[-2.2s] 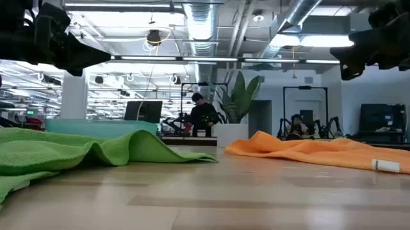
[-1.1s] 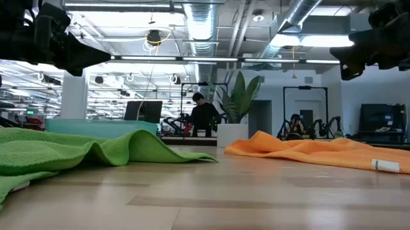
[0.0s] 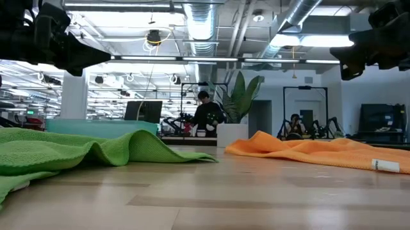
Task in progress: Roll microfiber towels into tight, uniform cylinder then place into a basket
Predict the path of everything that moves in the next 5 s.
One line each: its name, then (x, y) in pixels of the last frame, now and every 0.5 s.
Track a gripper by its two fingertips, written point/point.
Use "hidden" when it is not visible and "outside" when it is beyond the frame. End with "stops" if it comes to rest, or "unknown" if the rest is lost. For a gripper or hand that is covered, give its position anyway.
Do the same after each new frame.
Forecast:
robot's right gripper: (351, 38)/(330, 51) (351, 38)/(330, 51) (351, 38)/(330, 51) (350, 35)/(330, 49) (340, 41)/(324, 53) (340, 27)/(324, 45) (341, 12)/(324, 32) (324, 3)/(311, 23) (328, 47)/(321, 61) (359, 59)/(350, 67) outside/(396, 96)

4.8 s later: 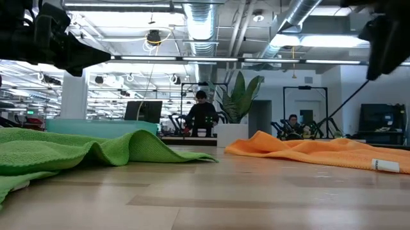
orange microfiber towel: (336, 153) (336, 153) (336, 153) (336, 153) (333, 152) (325, 147) (321, 139) (317, 130) stops
robot's left gripper: (113, 60)/(113, 60) (112, 58)/(112, 58) (112, 58)/(112, 58) (112, 58)/(112, 58) (112, 53)/(112, 53) (112, 51)/(112, 51) (114, 43)/(111, 31) (126, 54)/(124, 45) (163, 71)/(159, 69) (192, 108)/(188, 112) (208, 128)/(202, 134)
robot's right gripper: (394, 73)/(376, 80) outside outside outside (406, 168)/(405, 166) (376, 132)/(375, 132) (362, 117)/(361, 117) (331, 89)/(331, 89) (335, 91)/(335, 91) (343, 90)/(342, 90) (343, 91)/(342, 91)

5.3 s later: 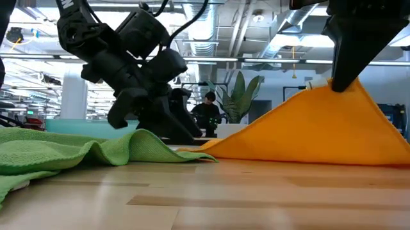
orange microfiber towel: (317, 131) (314, 124) (311, 119) (313, 119) (330, 113) (325, 111) (321, 107) (310, 98) (297, 89) (294, 91) (299, 109)
robot's left gripper: (204, 136)/(196, 143) (201, 145)/(194, 154) (198, 144)/(194, 154) (197, 149)/(196, 149) (201, 140)/(201, 140) (208, 121)/(208, 121) (211, 99)/(211, 99) (188, 77)/(188, 77) (163, 53)/(163, 53) (149, 11)/(149, 11) (193, 68)/(193, 68)
robot's right gripper: (339, 90)/(338, 90) (324, 70)/(323, 70) (326, 70)/(325, 70) (334, 70)/(333, 70) (406, 53)/(405, 53) outside outside outside outside outside outside

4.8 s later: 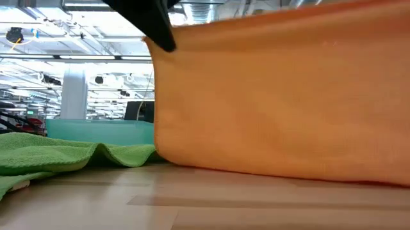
orange microfiber towel: (296, 98) (302, 122) (305, 134) (308, 144) (308, 152) (309, 158) (311, 157) stops
robot's left gripper: (174, 57)/(174, 57) (208, 90)/(208, 90) (219, 103)/(219, 103) (226, 116)/(226, 116) (224, 116)/(224, 117) (212, 122)/(211, 124) (206, 124)/(201, 124) (211, 115)/(203, 114) (209, 114)/(200, 114) (226, 53)/(220, 50) (234, 92)/(232, 91)
robot's right gripper: outside outside outside outside outside outside outside outside (401, 116)/(407, 97) (361, 53)/(370, 57) (323, 19)/(332, 28)

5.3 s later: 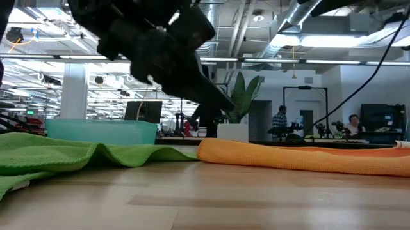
robot's left gripper: (237, 112)/(235, 112) (220, 156)/(218, 158) (222, 127)/(219, 127) (233, 103)/(231, 103) (241, 138)/(239, 140) (246, 158)/(245, 160) (243, 146)/(245, 147) (256, 109)/(257, 109) (278, 75)/(281, 73) (323, 109)/(328, 110) (338, 162)/(343, 167)
robot's right gripper: (298, 3)/(312, 16) (310, 1)/(321, 15) outside/(328, 9) outside/(318, 15) (286, 20)/(300, 29) (285, 18)/(298, 28) (284, 17)/(298, 28) (285, 18)/(298, 28) (281, 22)/(295, 31) (278, 26)/(293, 34) (278, 25)/(293, 34)

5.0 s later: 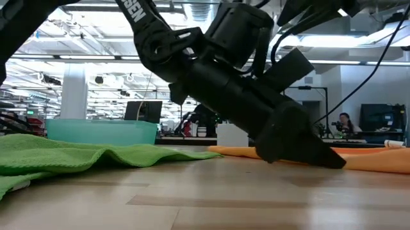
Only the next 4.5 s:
orange microfiber towel: (320, 156) (316, 157) (316, 157) (327, 162) (329, 164) (327, 164) (327, 164) (327, 164) (324, 163) (324, 163)
robot's left gripper: (338, 162)/(343, 167) (328, 129)/(332, 132) (355, 144)/(364, 147) (347, 192)/(347, 200) (248, 126)/(240, 130) (217, 98)/(213, 100) (249, 107)/(248, 110) (285, 163)/(285, 170) (253, 120)/(252, 125) (184, 80)/(184, 84)
robot's right gripper: (278, 25)/(293, 34) (278, 25)/(293, 34) (278, 25)/(293, 33) (278, 25)/(293, 34) (279, 26)/(294, 35) (272, 57)/(286, 57) (277, 83)/(291, 80) (284, 82)/(298, 78) (294, 87)/(307, 82) (304, 109)/(316, 103)

